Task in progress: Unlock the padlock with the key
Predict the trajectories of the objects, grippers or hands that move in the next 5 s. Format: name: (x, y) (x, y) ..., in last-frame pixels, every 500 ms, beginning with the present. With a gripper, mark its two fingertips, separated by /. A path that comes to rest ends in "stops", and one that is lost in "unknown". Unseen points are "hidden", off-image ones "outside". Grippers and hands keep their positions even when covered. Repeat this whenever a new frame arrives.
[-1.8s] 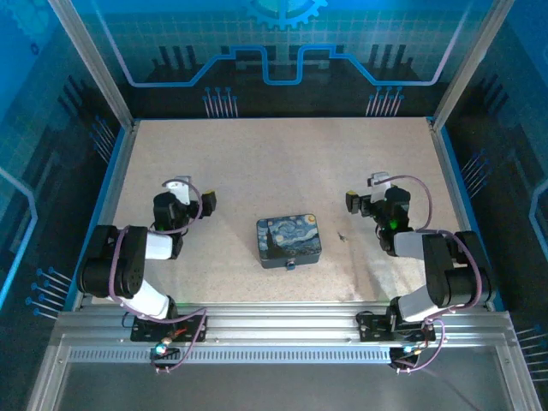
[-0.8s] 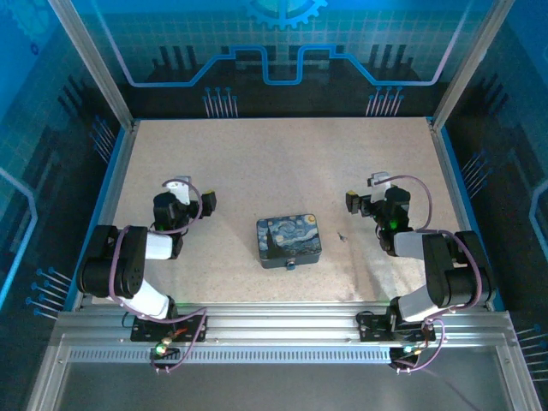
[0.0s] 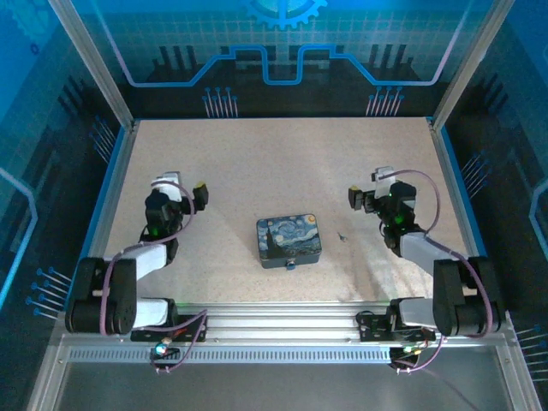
Starry Night tin box: (289, 241) (289, 241) (289, 241) (289, 241) (287, 240) (283, 235) (278, 228) (271, 218) stops
small blue padlock: (290, 265) (290, 265) (290, 265) (290, 265) (289, 263) (287, 258) (282, 251) (273, 241) stops
robot's left gripper: (165, 183)/(195, 179) (163, 180)/(189, 168) (213, 217)/(235, 206) (237, 239)/(257, 229) (251, 242)/(270, 233) (256, 233)/(276, 224) (245, 225)/(263, 214) (239, 210)/(258, 199) (232, 198)/(252, 187) (228, 210)/(246, 200) (231, 214)/(249, 204)
robot's right gripper: (358, 184)/(387, 181) (354, 182)/(382, 185) (326, 209)/(350, 213) (311, 227)/(335, 230) (300, 236)/(324, 238) (293, 232)/(317, 234) (281, 215)/(303, 217) (275, 211)/(298, 213) (292, 206)/(318, 208) (339, 228)/(358, 231) (343, 237)/(355, 239)

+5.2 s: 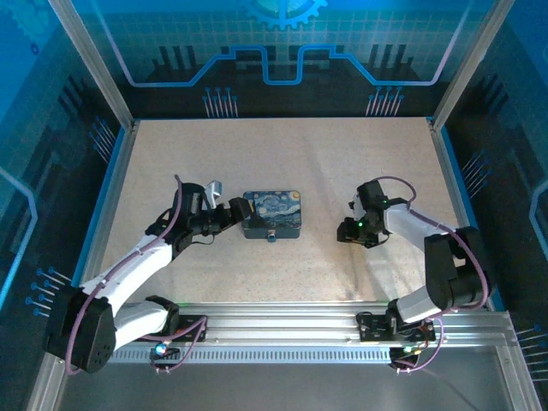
small silver key: hidden hidden hidden hidden (329, 226) (310, 208) (298, 208) (294, 211) stops
robot's left gripper: (231, 214)/(250, 204) (231, 213)/(249, 203) (231, 213)/(249, 203) (230, 213)/(249, 204) (233, 213)/(250, 202) (263, 202)/(275, 194) (286, 202)/(296, 197) (290, 202)/(296, 198) (291, 200)/(293, 199) (290, 198)/(290, 198) (287, 197)/(287, 197)
robot's right gripper: (342, 237)/(353, 239) (342, 233)/(350, 235) (342, 235)/(349, 237) (343, 235)/(344, 235) (336, 228)/(337, 228) (315, 205)/(315, 205) (303, 207)/(304, 207) (299, 206)/(300, 206) (299, 205)/(299, 205) (299, 203)/(304, 203) (301, 205)/(306, 202)

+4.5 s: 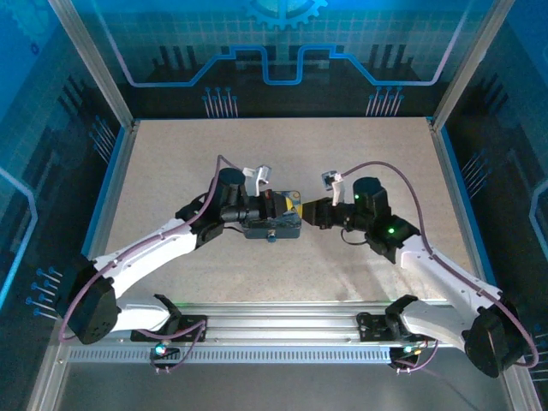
robot's left gripper: (290, 198)/(290, 198) (287, 197)/(287, 197) (287, 198)/(288, 198) (287, 198)/(288, 198) (287, 198)/(287, 198) (278, 193)/(288, 196) (256, 221)/(270, 221) (254, 236)/(270, 233) (248, 227)/(263, 223) (253, 216)/(268, 213) (256, 228)/(271, 226)
robot's right gripper: (299, 203)/(304, 202) (301, 205)/(306, 202) (291, 211)/(294, 207) (288, 211)/(290, 208) (289, 208)/(289, 208) (292, 208)/(292, 208) (293, 214)/(293, 214) stops

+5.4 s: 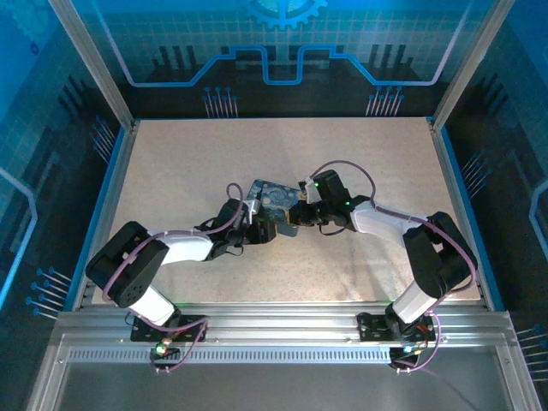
small silver key: (286, 212) (286, 212) (286, 212) (287, 212) (288, 212) (289, 213) (298, 224) (301, 230) (298, 233) stops
robot's left gripper: (259, 225)/(274, 225) (262, 224)/(276, 224) (265, 224)/(276, 224) (270, 226)/(280, 226) (270, 225)/(279, 224) (272, 224)/(278, 223) (274, 225)/(279, 225) (279, 225)/(284, 224) stops
robot's right gripper: (289, 215)/(290, 215) (289, 215)/(290, 215) (290, 214)/(290, 214) (291, 214)/(291, 214) (291, 215)/(292, 215) (292, 215)/(293, 215) (301, 213)/(301, 213) (302, 242)/(303, 242) (297, 246)/(297, 246) (296, 241)/(297, 241) (302, 232)/(302, 231)

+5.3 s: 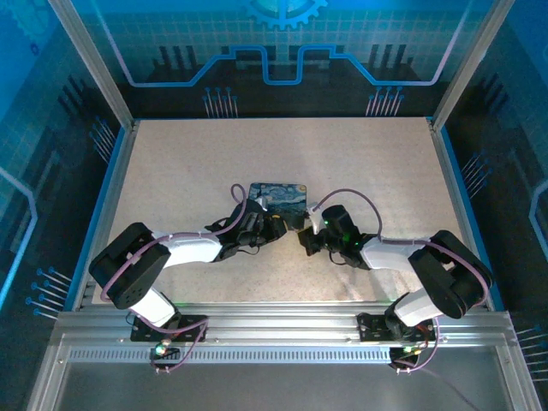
small silver key: (295, 229) (291, 236) (289, 236) (289, 235) (289, 233) (288, 232) (287, 230) (286, 230) (286, 230) (285, 232) (284, 235)
robot's right gripper: (299, 231)/(300, 231) (295, 237)/(295, 237) (294, 237)/(294, 237) (294, 235)/(295, 235) (293, 233)/(294, 233) (292, 232)/(293, 232) (291, 231)/(291, 230) (288, 226)/(289, 226) (288, 226)/(288, 226) (287, 233)/(288, 233) (288, 239)/(288, 239)

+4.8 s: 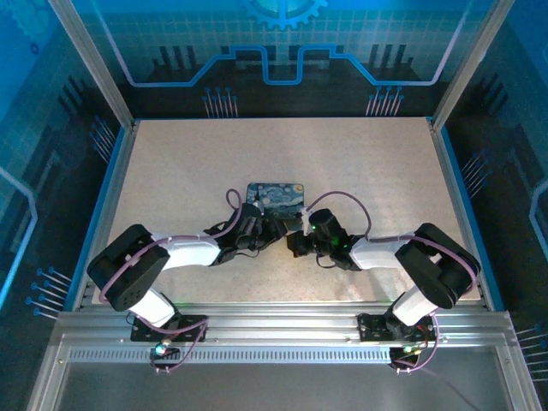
robot's left gripper: (277, 230)/(285, 224) (267, 232)/(278, 224) (268, 233)/(277, 225) (269, 235)/(276, 228) stops
robot's right gripper: (287, 236)/(288, 236) (286, 240)/(286, 240) (282, 242)/(282, 242) (280, 241)/(281, 241) (278, 240)/(279, 240) (278, 239)/(279, 240) (279, 237)/(284, 240) (286, 230)/(299, 231) (295, 232)/(313, 221) (289, 255)/(300, 232) (279, 256)/(288, 237)

